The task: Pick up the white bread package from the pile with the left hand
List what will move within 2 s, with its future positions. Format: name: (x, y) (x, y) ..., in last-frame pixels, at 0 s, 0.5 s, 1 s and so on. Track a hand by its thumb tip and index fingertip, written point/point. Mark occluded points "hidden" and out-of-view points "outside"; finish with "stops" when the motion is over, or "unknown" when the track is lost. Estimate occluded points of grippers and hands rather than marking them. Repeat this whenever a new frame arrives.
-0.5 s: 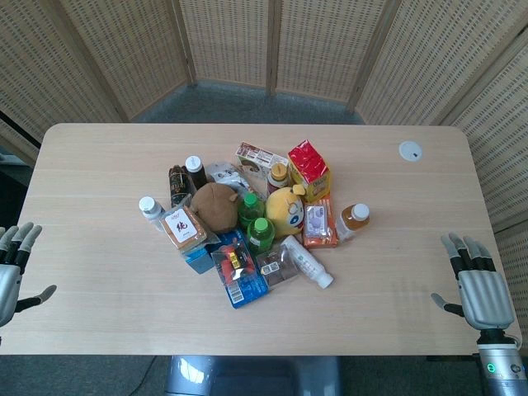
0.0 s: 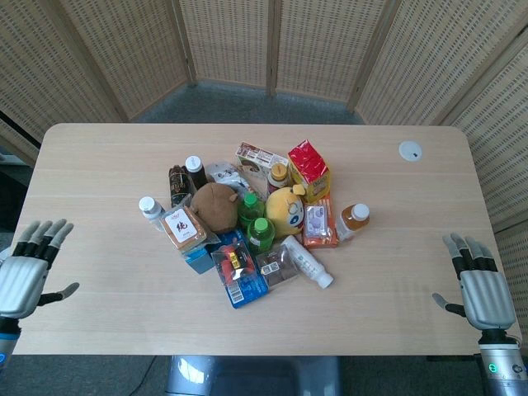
clear bread package with white label: (186, 227) (186, 227) (189, 227) (202, 226) (191, 215)
brown plush toy: (215, 207) (215, 207) (216, 206) (216, 202) (211, 195)
left robot hand: (78, 285)/(71, 224) (144, 261)/(162, 207) (181, 246)/(201, 197) (195, 243)/(217, 204) (186, 234)/(205, 194)

